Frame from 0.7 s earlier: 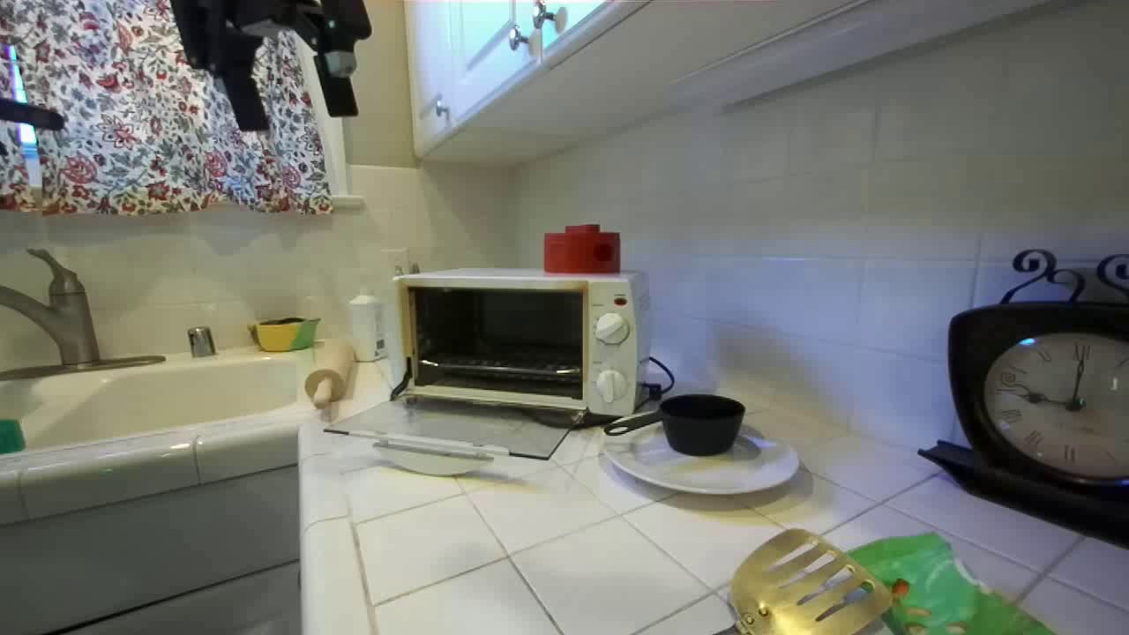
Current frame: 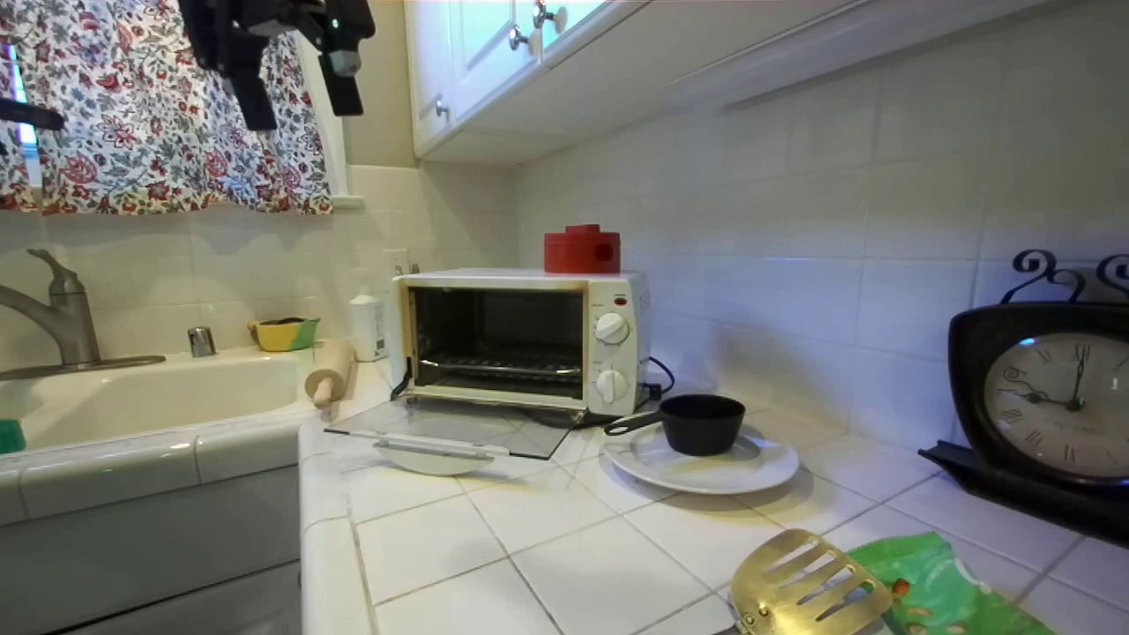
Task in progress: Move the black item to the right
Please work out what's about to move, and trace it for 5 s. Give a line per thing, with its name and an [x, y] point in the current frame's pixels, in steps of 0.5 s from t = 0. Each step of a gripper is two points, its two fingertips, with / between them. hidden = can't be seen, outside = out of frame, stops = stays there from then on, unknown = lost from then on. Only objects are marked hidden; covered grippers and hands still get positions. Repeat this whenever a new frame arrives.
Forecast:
small black saucepan: [695, 423] [695, 423] [695, 423] [695, 423] [695, 423] [695, 423] [695, 423] [695, 423] [696, 422] [726, 400] [815, 373]
gripper: [349, 114]/[270, 130] [486, 169]/[426, 179] [576, 247]/[520, 249] [600, 282]/[548, 274] [614, 315]/[563, 303] [638, 393]/[591, 370] [650, 421]/[607, 393] [658, 438]/[623, 412] [646, 440]/[634, 430] [664, 422]/[653, 413] [747, 379]/[733, 370]

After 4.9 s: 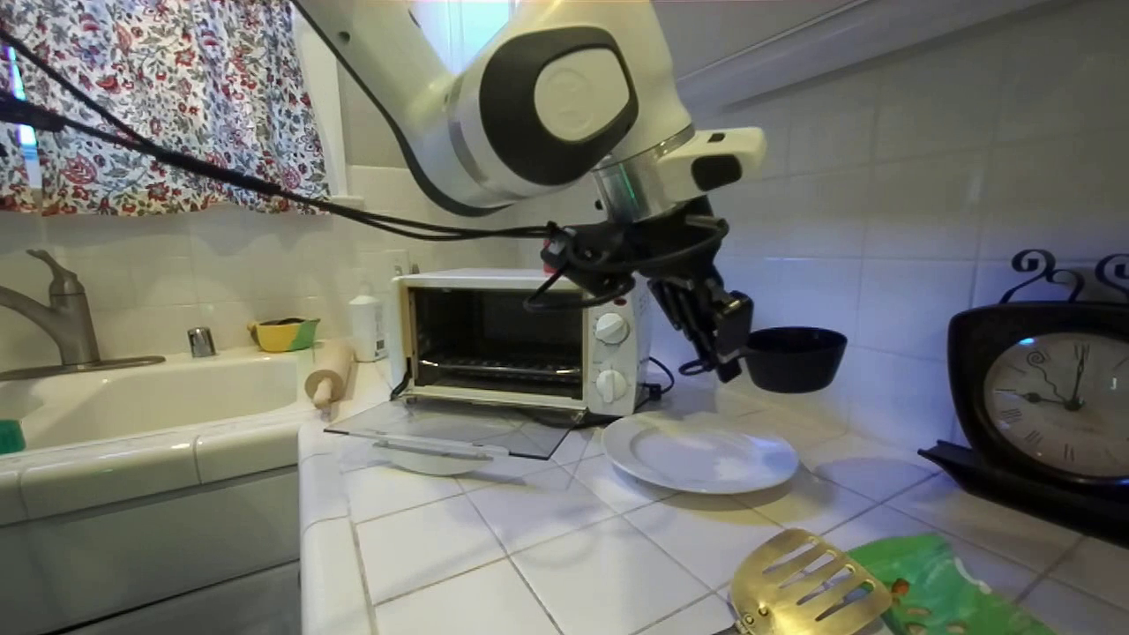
small black saucepan: [785, 358] [895, 412] [1006, 467] [1060, 497] [1077, 510] [1090, 523] [1097, 537] [1099, 546] stops
gripper: [729, 378]/[714, 370] [793, 411]/[780, 395] [871, 470]/[863, 448] [964, 474]/[957, 449] [980, 475]/[977, 454] [978, 500]/[979, 482] [995, 519]/[995, 501] [1000, 523]/[998, 503] [984, 513]/[975, 465] [912, 385]/[878, 348] [809, 374]/[763, 344]

